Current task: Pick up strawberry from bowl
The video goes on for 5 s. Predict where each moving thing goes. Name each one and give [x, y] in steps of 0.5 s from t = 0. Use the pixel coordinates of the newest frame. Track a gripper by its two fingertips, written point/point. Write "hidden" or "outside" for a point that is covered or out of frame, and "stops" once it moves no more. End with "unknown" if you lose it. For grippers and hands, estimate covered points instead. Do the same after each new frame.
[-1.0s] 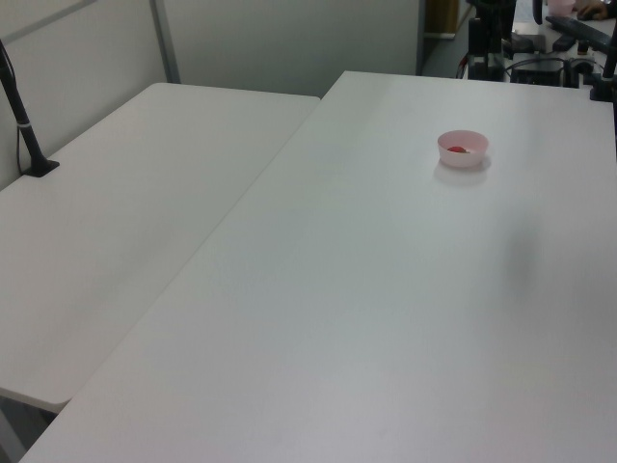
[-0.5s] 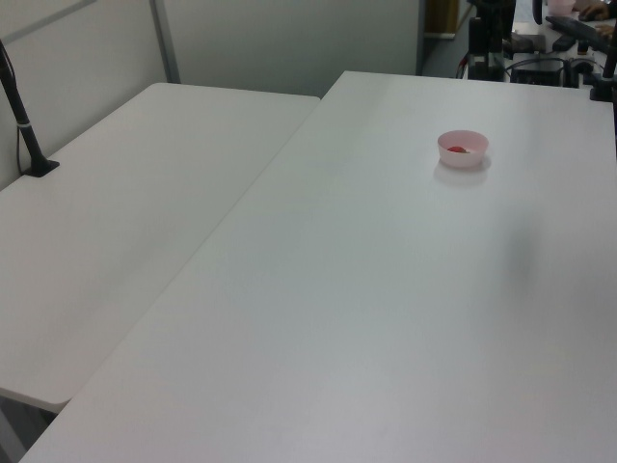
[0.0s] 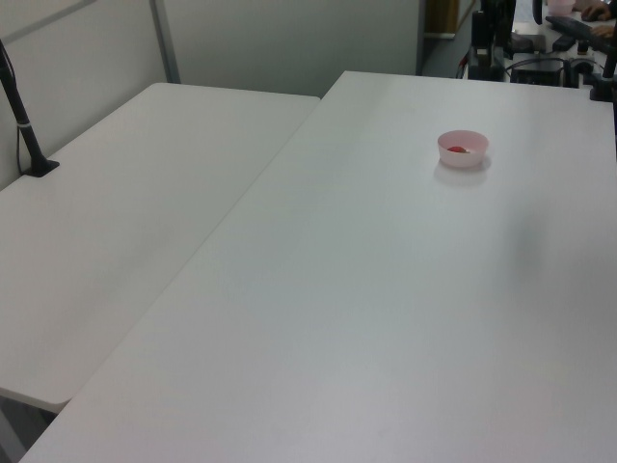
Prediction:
red strawberry: [459, 153] [459, 153] [459, 153] [459, 153] [459, 153] [459, 152] [458, 147] [455, 125] [455, 112] [460, 121] [464, 123]
gripper: [501, 47]/[485, 66] [490, 66]/[469, 82] [480, 105]/[461, 115] [476, 127]/[457, 135] [471, 140]/[452, 146] [469, 151]/[451, 158] [466, 149]/[452, 155] [464, 122]/[451, 129] [456, 108]/[450, 116] [461, 120]/[459, 129] [465, 103]/[460, 122]

